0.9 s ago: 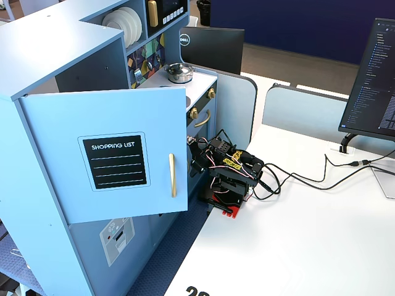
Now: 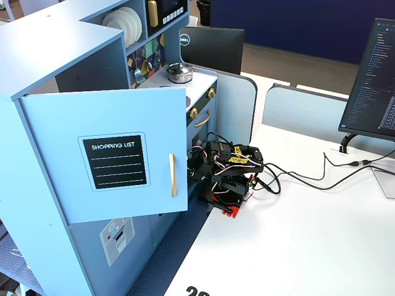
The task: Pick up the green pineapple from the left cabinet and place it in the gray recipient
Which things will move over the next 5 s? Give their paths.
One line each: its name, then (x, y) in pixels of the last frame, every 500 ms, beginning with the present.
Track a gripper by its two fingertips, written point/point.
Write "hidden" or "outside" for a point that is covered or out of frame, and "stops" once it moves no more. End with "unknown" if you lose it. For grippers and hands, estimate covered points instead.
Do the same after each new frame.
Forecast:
green toy pineapple: hidden hidden hidden hidden hidden hidden hidden hidden (183, 99) (146, 91) hidden
black robot gripper: (180, 190)/(181, 188) (171, 177)/(172, 171) (162, 164)/(164, 154) (150, 162)/(151, 149) (137, 162)/(137, 146) (130, 162)/(130, 148) (127, 157)/(127, 148) (158, 138)/(158, 129) (177, 109)/(178, 101) (144, 100)/(146, 92) (142, 104)/(147, 92)

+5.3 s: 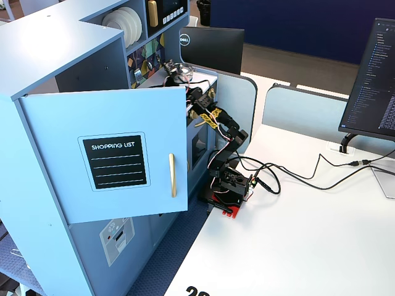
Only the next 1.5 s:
black robot gripper: (141, 107)/(147, 92) (180, 144)/(182, 137) (190, 176)/(192, 174) (192, 178)/(194, 176)

